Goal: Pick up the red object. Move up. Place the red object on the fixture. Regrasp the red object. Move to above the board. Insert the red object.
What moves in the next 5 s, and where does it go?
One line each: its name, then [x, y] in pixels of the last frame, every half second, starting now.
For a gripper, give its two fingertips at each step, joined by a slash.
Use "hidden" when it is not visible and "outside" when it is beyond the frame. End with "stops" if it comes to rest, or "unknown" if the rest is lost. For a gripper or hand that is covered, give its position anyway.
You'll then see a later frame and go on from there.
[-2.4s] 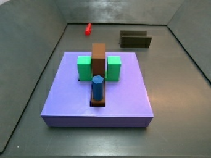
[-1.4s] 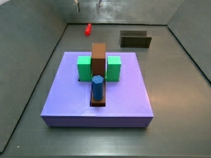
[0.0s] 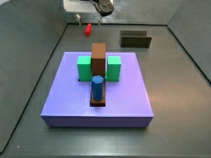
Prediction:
red peg: [88, 30] [88, 30] [88, 30] [89, 30] [90, 30] [90, 29] [89, 28] [89, 23] [88, 19] stops
gripper: [98, 27]/[81, 26] [98, 29]/[81, 28] [98, 31]/[82, 29] [98, 34]/[82, 32] [94, 33]/[86, 33] [93, 33]/[86, 32] [92, 32]/[85, 32] [92, 29]/[85, 28] [92, 21]/[84, 20] stops

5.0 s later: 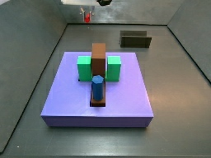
red peg: [87, 18] [87, 18] [87, 18] [89, 17] [97, 11] [103, 9] [110, 13] [118, 17] [126, 23] [134, 29] [140, 30]
gripper: [91, 21]/[83, 21] [91, 21]/[83, 21] [91, 22]/[83, 21] [93, 20]/[85, 20] [101, 12]/[93, 12] [107, 11]/[98, 11] [115, 11]/[105, 12] [124, 18]/[114, 18] [131, 18]/[121, 20] [140, 27]/[130, 28] [147, 30]/[137, 31]

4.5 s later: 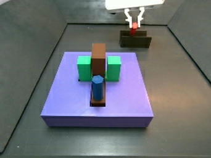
red peg: [134, 29] [140, 30] [138, 31] stops
gripper: [140, 27]/[130, 28] [147, 30]/[137, 31] [144, 30]/[135, 31] [144, 33]/[134, 34] [148, 32]/[130, 34] [150, 27]/[128, 29] [152, 23]/[130, 27] [158, 22]/[136, 27] [164, 22]/[140, 25] [163, 20]/[139, 20] [154, 25]/[133, 26]

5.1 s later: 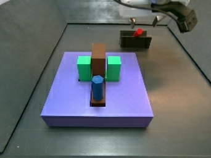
red peg: [138, 32] [138, 32] [138, 32] [138, 32] [138, 32] [139, 33] [139, 32] [140, 33] [144, 15] hidden hidden
gripper: [153, 25]/[132, 27] [150, 29]/[130, 32] [147, 32]/[127, 35] [149, 32]/[129, 35] [149, 33]/[129, 35] [143, 33]/[134, 34] [144, 32]/[135, 33] [145, 31]/[136, 33] [148, 18]/[138, 20] outside outside

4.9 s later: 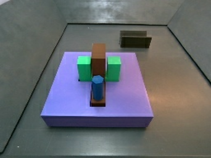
red peg: hidden hidden hidden hidden [105, 2] [103, 6] [101, 14] [99, 24] [98, 34] [101, 38] [98, 41]
gripper: outside outside outside outside outside outside [105, 5]/[90, 5] [105, 25]/[91, 23] [105, 30]/[91, 28] [108, 34]/[94, 32] [104, 38]/[90, 35]

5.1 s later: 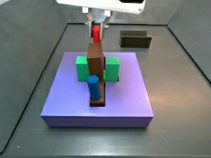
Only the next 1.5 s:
red peg: [97, 41] [100, 49] [101, 47] [98, 52]
gripper: [103, 38]/[90, 36] [107, 46]/[94, 44] [108, 44]/[95, 42] [105, 49]/[92, 47]

